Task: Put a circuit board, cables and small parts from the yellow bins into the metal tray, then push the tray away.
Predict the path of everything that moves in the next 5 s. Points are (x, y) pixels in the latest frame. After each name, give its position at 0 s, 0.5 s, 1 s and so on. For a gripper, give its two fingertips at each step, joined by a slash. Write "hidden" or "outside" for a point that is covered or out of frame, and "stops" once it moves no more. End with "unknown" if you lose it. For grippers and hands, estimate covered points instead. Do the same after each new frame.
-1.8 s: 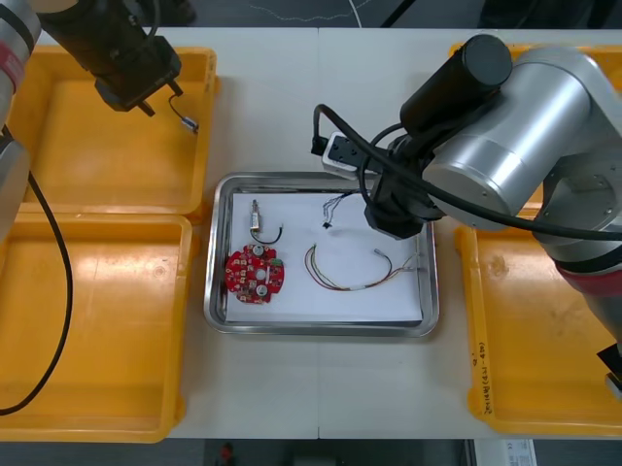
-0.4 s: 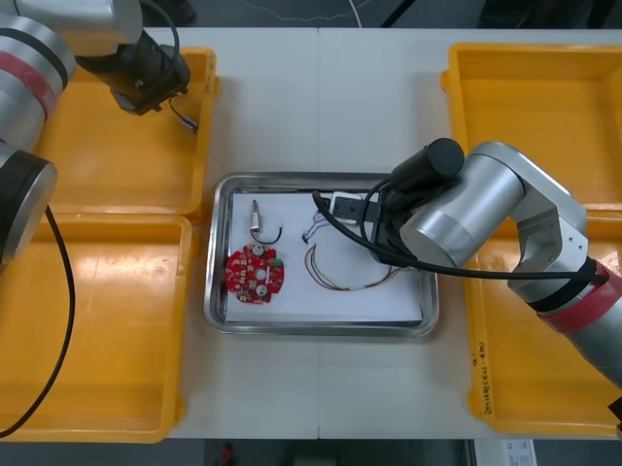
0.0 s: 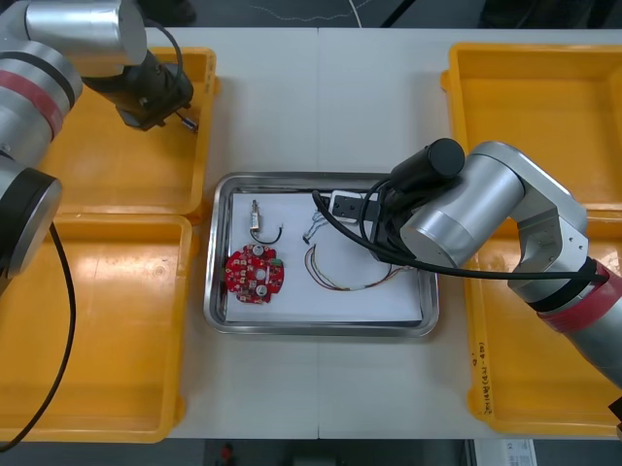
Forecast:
blue and silver connector with black lead: (185, 117) (185, 117) (186, 118) (188, 121) (186, 120) (178, 115) (173, 91) (177, 84) (214, 126) (250, 168) (281, 204)
robot's left gripper: (190, 109)/(168, 125) (193, 116)/(171, 131) (200, 117)/(178, 132) (194, 124)/(187, 128) (194, 126)/(187, 130) (185, 118)/(178, 123) (177, 90)/(169, 94) (181, 82)/(171, 84) (248, 116)/(238, 117) (284, 174)/(274, 174) (292, 214)/(283, 213)
robot's right gripper: (377, 241)/(382, 212) (382, 245)/(386, 215) (423, 253)/(428, 221) (462, 208)/(480, 179) (570, 228)/(600, 211) outside outside (598, 262)/outside (594, 265)/outside stops

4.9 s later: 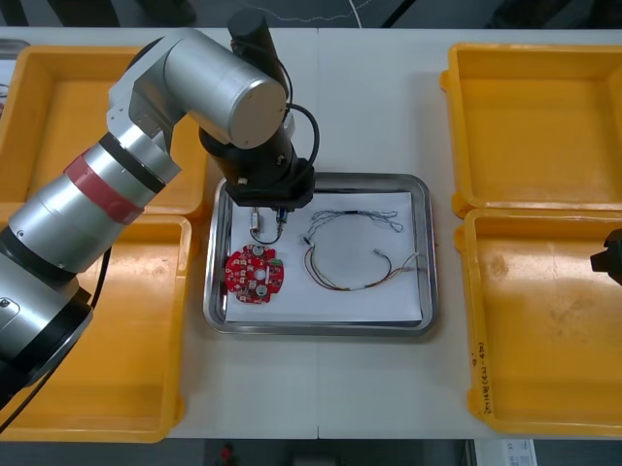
blue and silver connector with black lead: (280, 202) (287, 213) (291, 220) stops
robot's left gripper: (292, 208)/(283, 208) (293, 220)/(284, 220) (305, 222)/(276, 222) (295, 219)/(265, 219) (254, 191)/(221, 193) (214, 156)/(180, 160) (139, 185)/(105, 191) (74, 217)/(39, 223) (55, 241)/(18, 245) (43, 254)/(5, 259) (42, 257)/(4, 262)
robot's right gripper: (594, 265)/outside (594, 265)/outside (594, 265)/outside (594, 265)/outside (598, 254)/outside (538, 255)/(567, 235) (456, 284)/(473, 253) (368, 304)/(375, 268) (342, 344)/(342, 309) (324, 353)/(323, 319) (321, 350)/(321, 317)

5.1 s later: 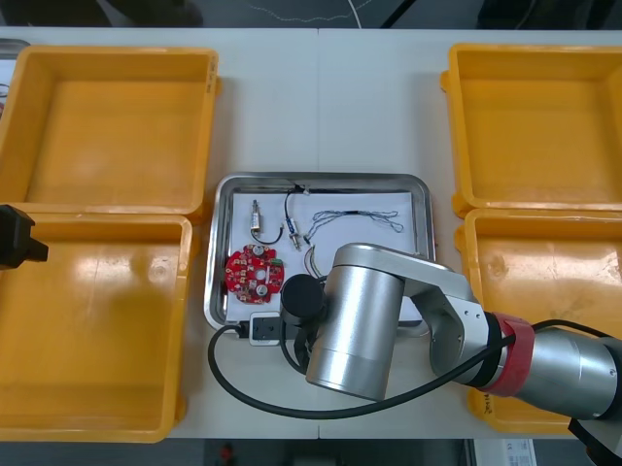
blue and white wire bundle: (353, 224) (350, 217) (355, 180) (361, 142) (358, 116) (358, 92) (360, 73) stops
blue and silver connector with black lead: (293, 220) (291, 214) (296, 178) (303, 139) (303, 114) (304, 90) (306, 71) stops
metal tray with white liner: (322, 254) (319, 246) (325, 205) (330, 164) (328, 137) (328, 112) (331, 92) stops
red circuit board: (255, 274) (252, 266) (260, 228) (267, 185) (267, 158) (269, 131) (273, 111) stops
silver connector with black lead: (260, 224) (259, 217) (265, 183) (274, 143) (273, 117) (275, 92) (278, 73) stops
multicoloured wire harness: (360, 272) (357, 264) (363, 223) (367, 183) (364, 156) (363, 130) (365, 110) stops
robot's right gripper: (321, 345)/(321, 321) (319, 326)/(319, 315) (328, 280)/(328, 271) (332, 234)/(333, 226) (330, 202)/(330, 195) (330, 177)/(331, 170) (331, 149)/(331, 142) (332, 156)/(335, 128) (323, 179)/(330, 148) (364, 222)/(383, 190) (431, 238)/(465, 222)

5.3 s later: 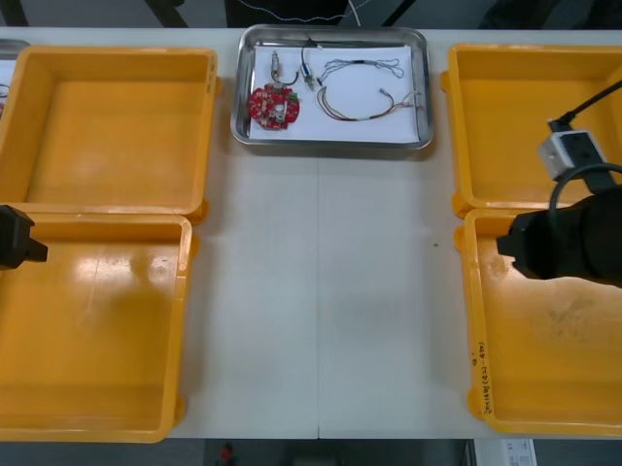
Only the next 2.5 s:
robot's right gripper: (501, 246)/(537, 241) (602, 253)/outside outside (620, 252)/outside (612, 253)/outside (612, 253)/outside

